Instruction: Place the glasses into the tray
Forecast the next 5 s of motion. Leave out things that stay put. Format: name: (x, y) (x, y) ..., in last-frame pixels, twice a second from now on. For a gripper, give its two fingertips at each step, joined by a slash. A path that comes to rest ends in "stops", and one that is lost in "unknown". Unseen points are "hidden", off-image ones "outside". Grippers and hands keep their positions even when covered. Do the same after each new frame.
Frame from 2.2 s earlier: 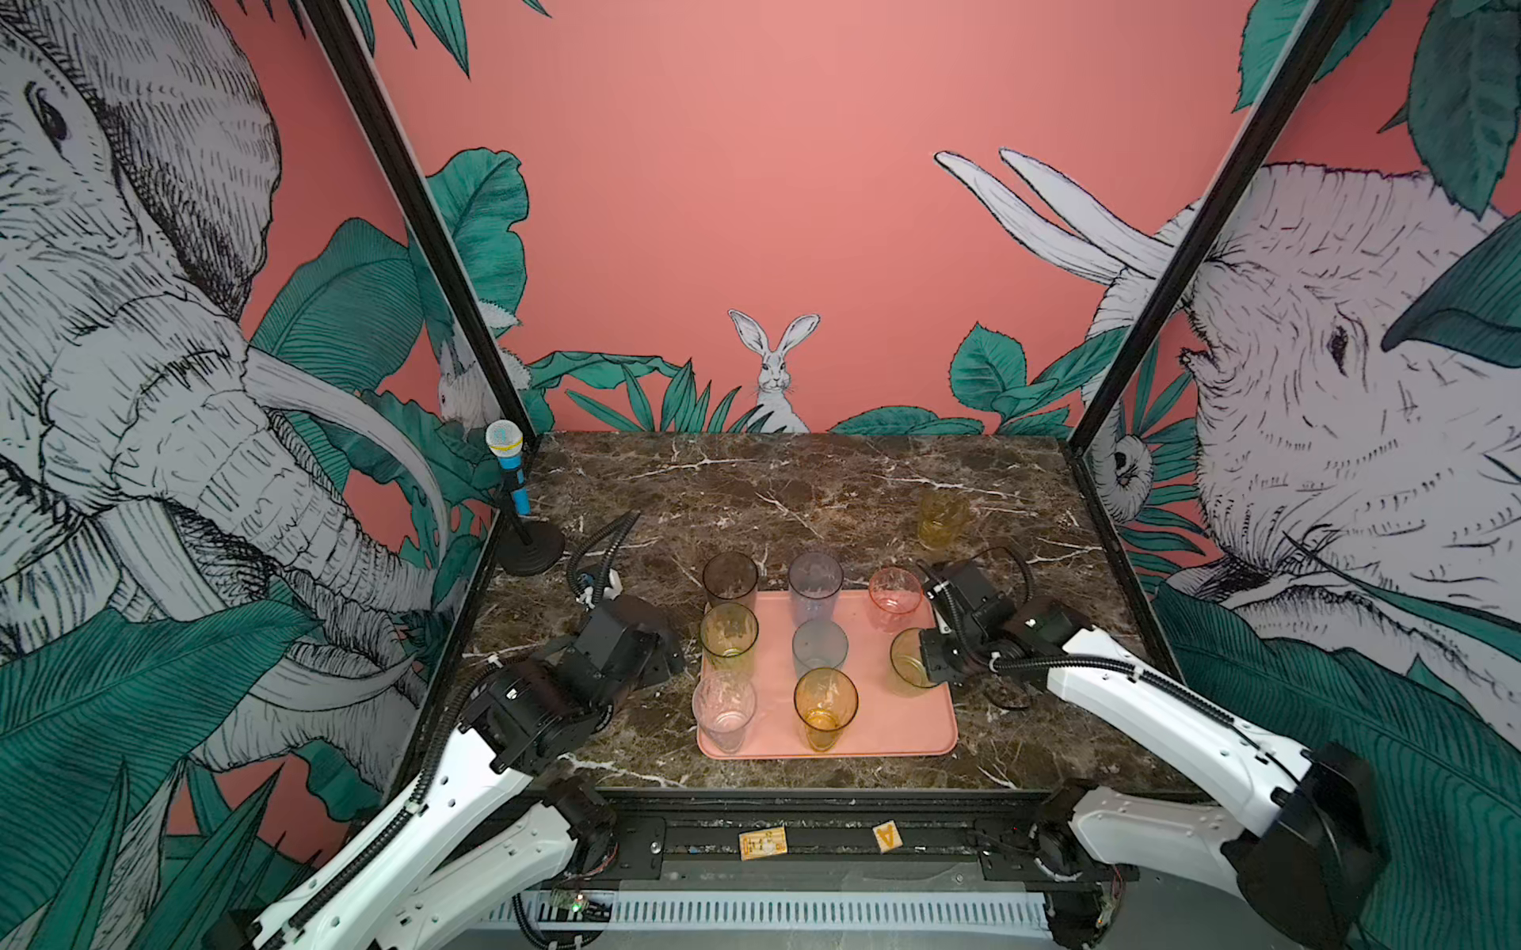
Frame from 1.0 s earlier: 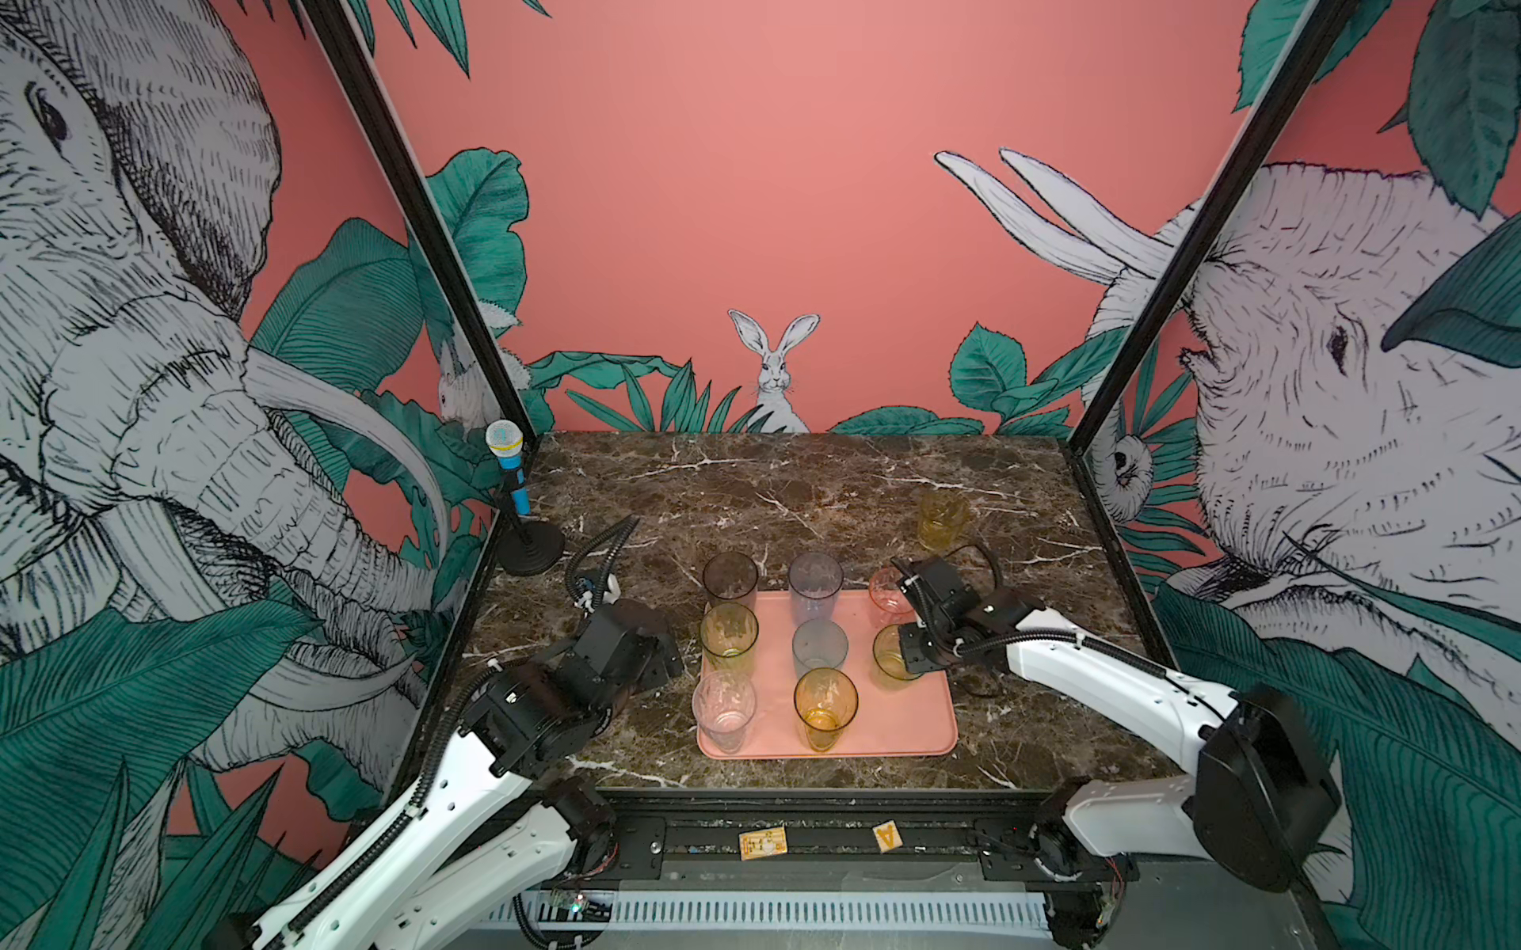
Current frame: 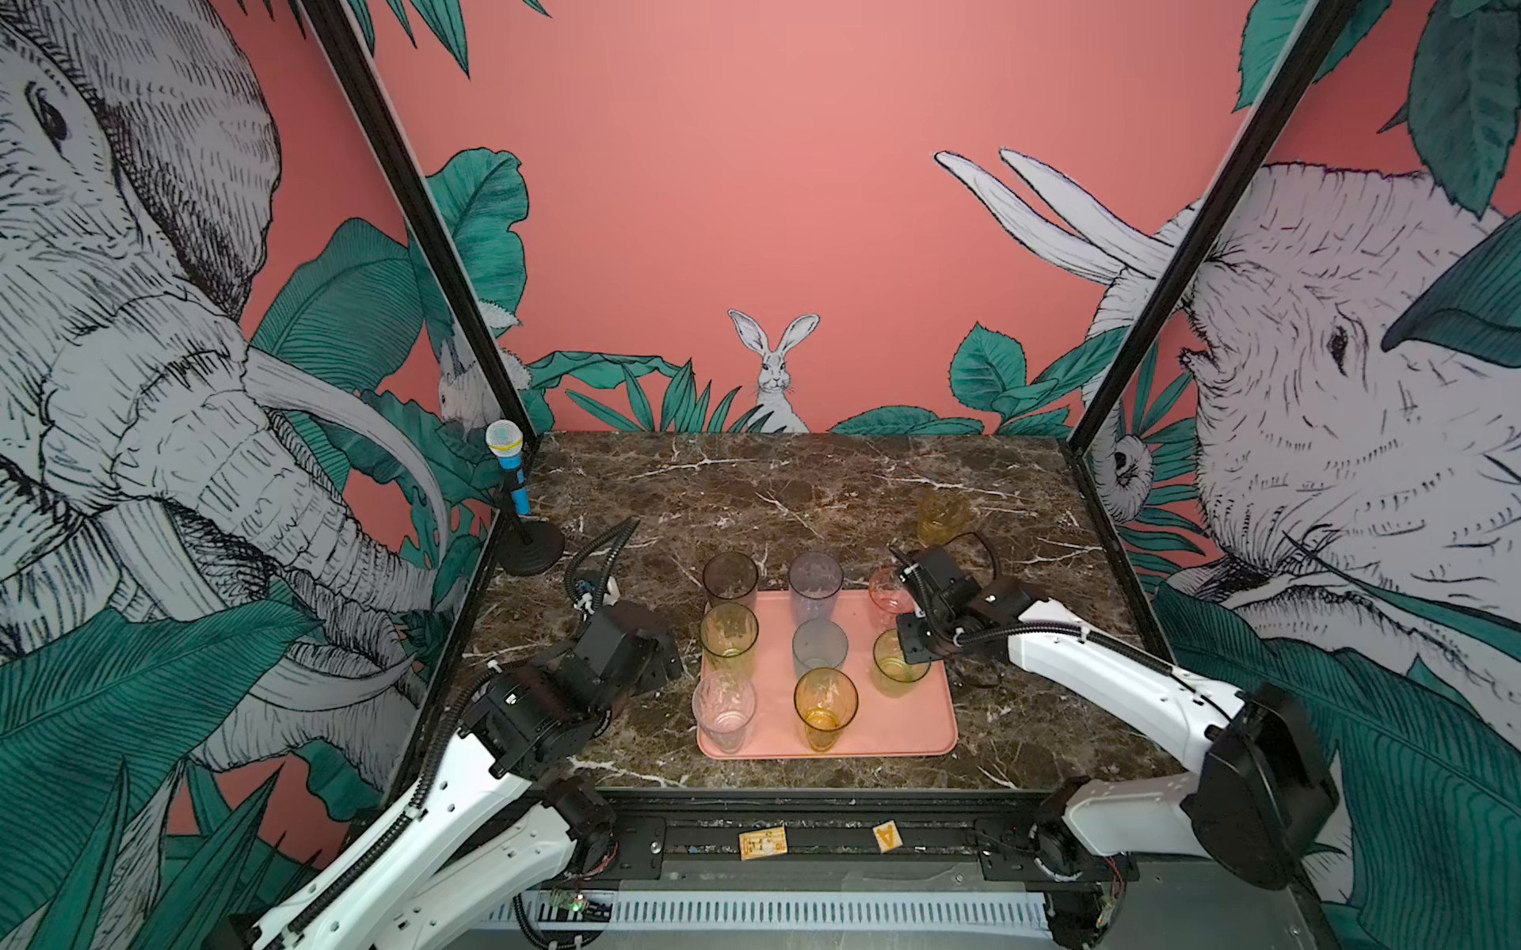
robot's right gripper: (898, 640)/(921, 638) (908, 599)/(940, 595) (929, 545)/(967, 544) (942, 508)/(981, 511) (943, 498)/(977, 506) (942, 496)/(974, 505) (947, 506)/(971, 513) (953, 510)/(962, 514) (955, 510)/(961, 512) (952, 513)/(959, 515) (968, 517)/(969, 517)

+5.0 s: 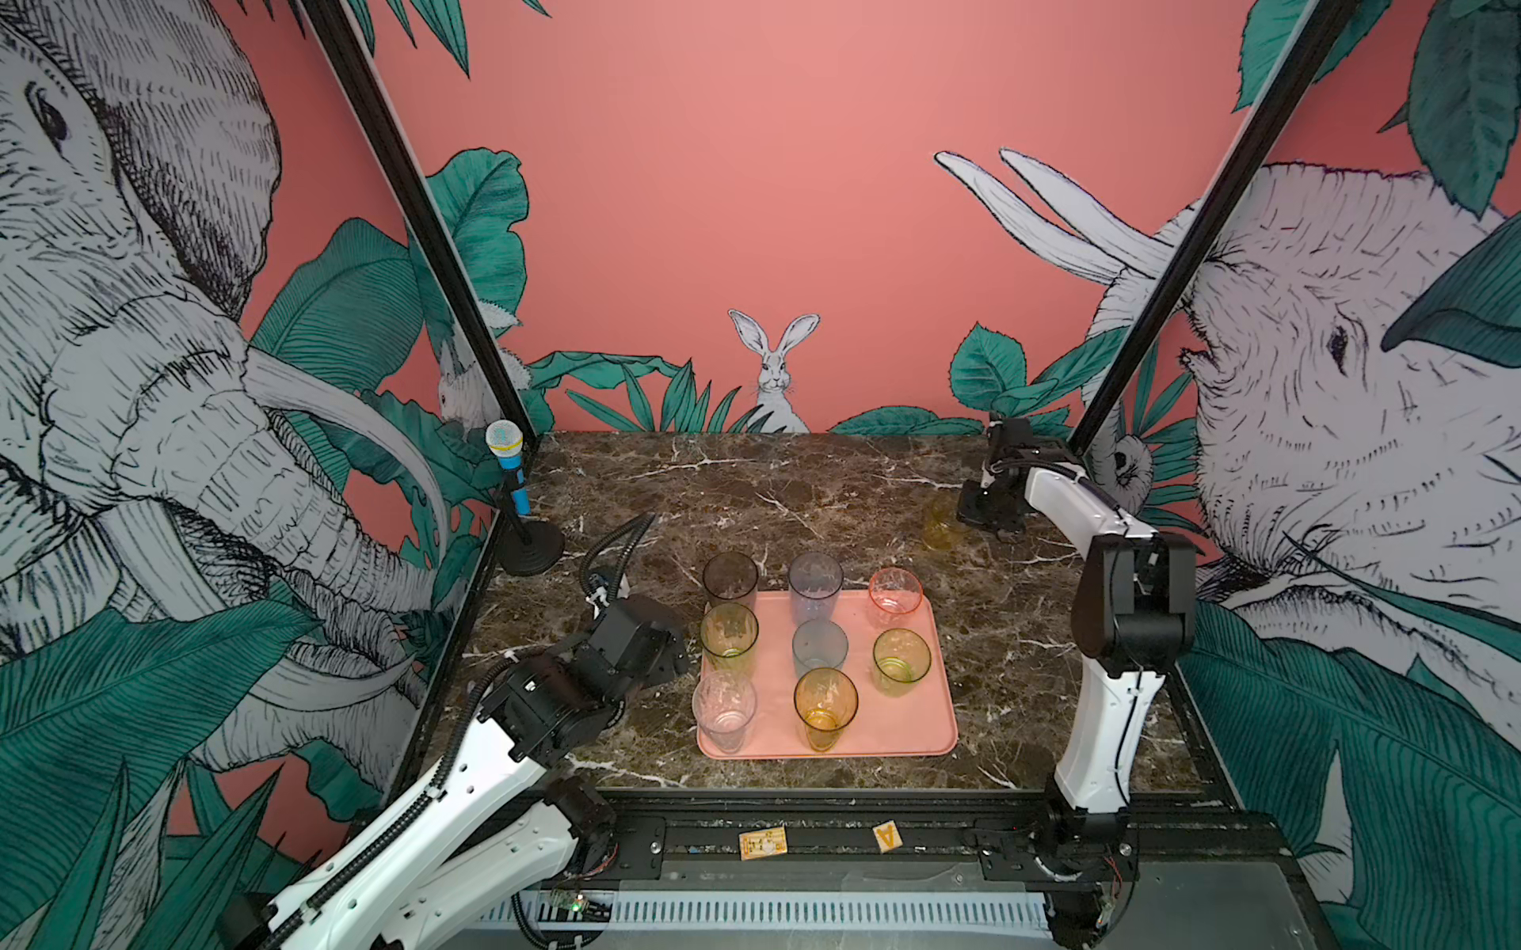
short amber glass: (948, 520) (1001, 501) (1013, 546) (1021, 596) (1001, 651) (953, 690) (920, 713) (910, 714) stops
robot's right gripper: (965, 516)/(966, 517) (1023, 505)/(1024, 506) (1046, 545)/(1047, 546) (1056, 599)/(1058, 600) (1032, 658)/(1034, 658) (978, 708)/(980, 708) (924, 711)/(926, 711) (919, 708)/(921, 708) (917, 711)/(919, 711) (912, 715)/(929, 714) (909, 681)/(942, 679)

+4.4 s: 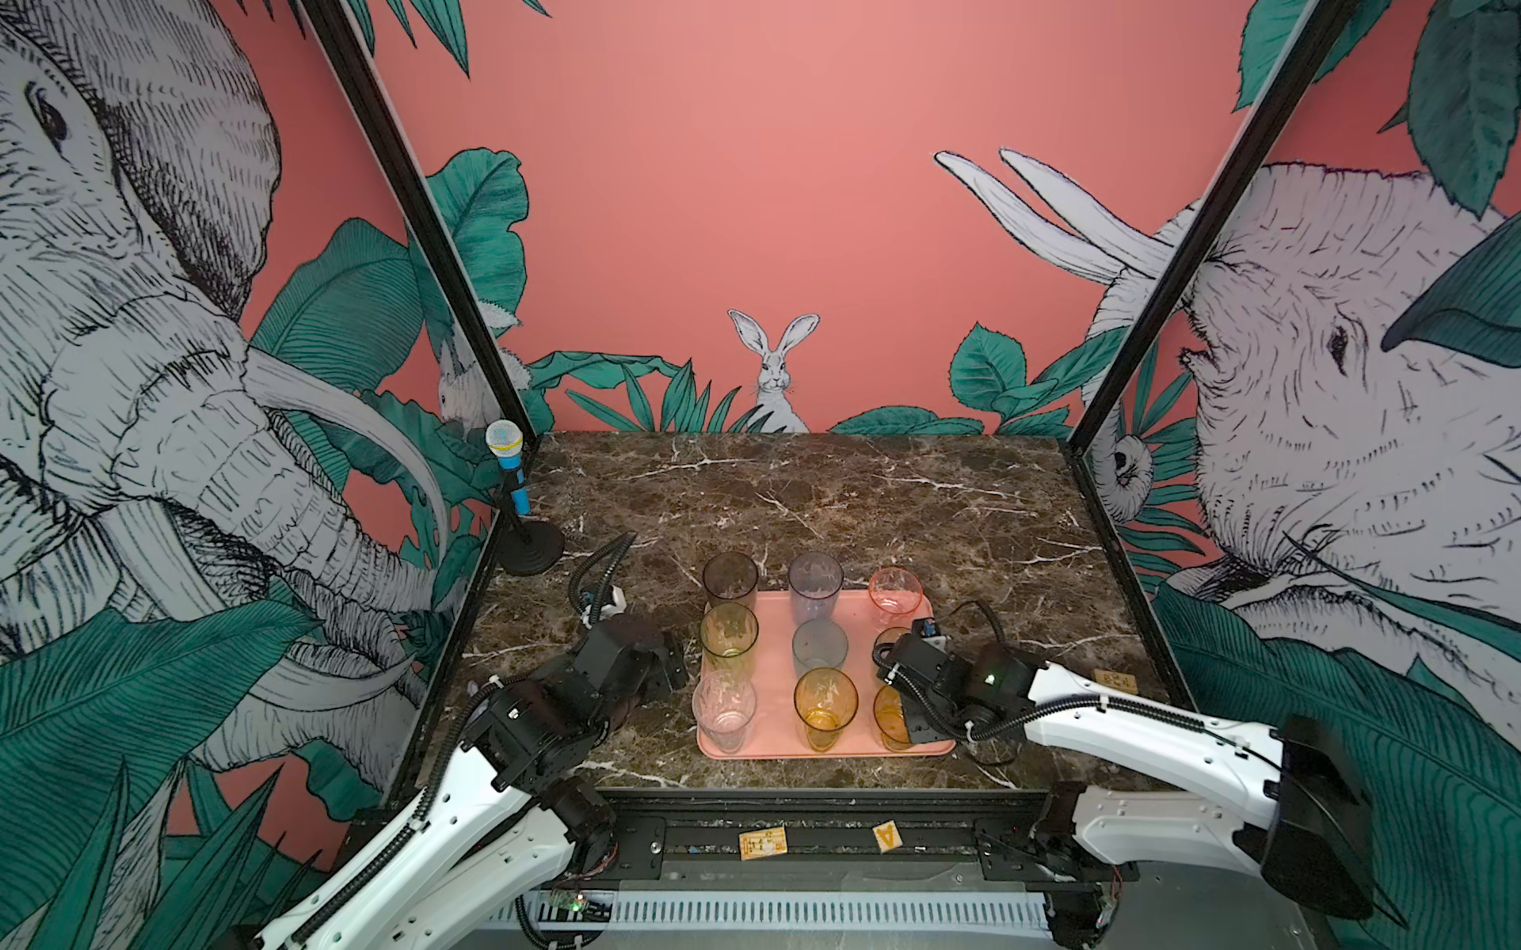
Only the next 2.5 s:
robot's left gripper: (629, 663)/(681, 645) (625, 649)/(679, 632) (605, 591)/(671, 583) (558, 554)/(632, 547) (543, 591)/(607, 580) (570, 578)/(630, 574)
robot's right gripper: (913, 714)/(925, 714) (907, 693)/(938, 691) (938, 628)/(983, 626) (971, 555)/(1028, 559) (990, 554)/(1049, 562) (990, 571)/(1045, 578)

